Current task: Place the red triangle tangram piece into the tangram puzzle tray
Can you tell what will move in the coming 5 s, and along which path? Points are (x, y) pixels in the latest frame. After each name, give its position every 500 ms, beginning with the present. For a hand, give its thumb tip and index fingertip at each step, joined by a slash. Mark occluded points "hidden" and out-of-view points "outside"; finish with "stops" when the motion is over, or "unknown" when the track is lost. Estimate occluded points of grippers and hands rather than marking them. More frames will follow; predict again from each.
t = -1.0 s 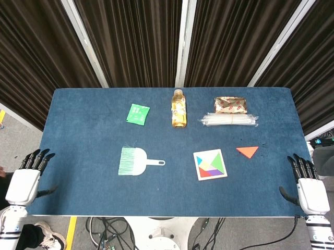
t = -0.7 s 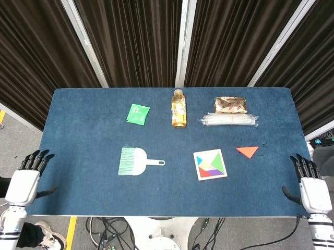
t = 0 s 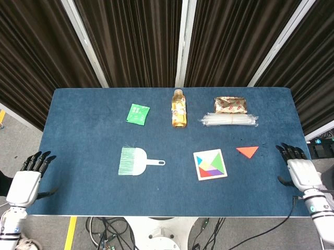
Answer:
red triangle tangram piece: (248, 152) (248, 152) (248, 152) (248, 152) (248, 152) (248, 152) (248, 152) (246, 152) (239, 151) (222, 153) (214, 156)
left robot hand: (57, 189)/(56, 156) (55, 190)/(53, 158) (56, 190)/(55, 157) (57, 190)/(56, 158) (57, 190)/(55, 158) (56, 190)/(54, 158) (54, 190)/(52, 157) (54, 190)/(52, 157) (53, 190)/(51, 158) (51, 189)/(49, 157) (50, 190)/(46, 158)
right robot hand: (278, 177)/(276, 146) (258, 164)/(252, 135) (250, 164)/(244, 136) (248, 162)/(243, 142) (248, 160)/(244, 145) (249, 160)/(246, 145) (249, 159)/(246, 146) (248, 159)/(244, 146) (242, 159)/(237, 145) (226, 161)/(219, 147) (217, 164)/(213, 151)

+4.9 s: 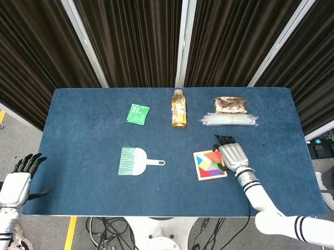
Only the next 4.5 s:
red triangle tangram piece: (214, 156) (212, 156) (209, 156) stops
right robot hand: (218, 164)/(213, 151) (214, 164)/(211, 151) (212, 163)/(208, 150) (211, 164)/(207, 151) (210, 164)/(207, 151) (210, 165)/(206, 152) (211, 165)/(206, 152) (212, 165)/(207, 150) (215, 163)/(211, 140) (238, 163)/(236, 134)

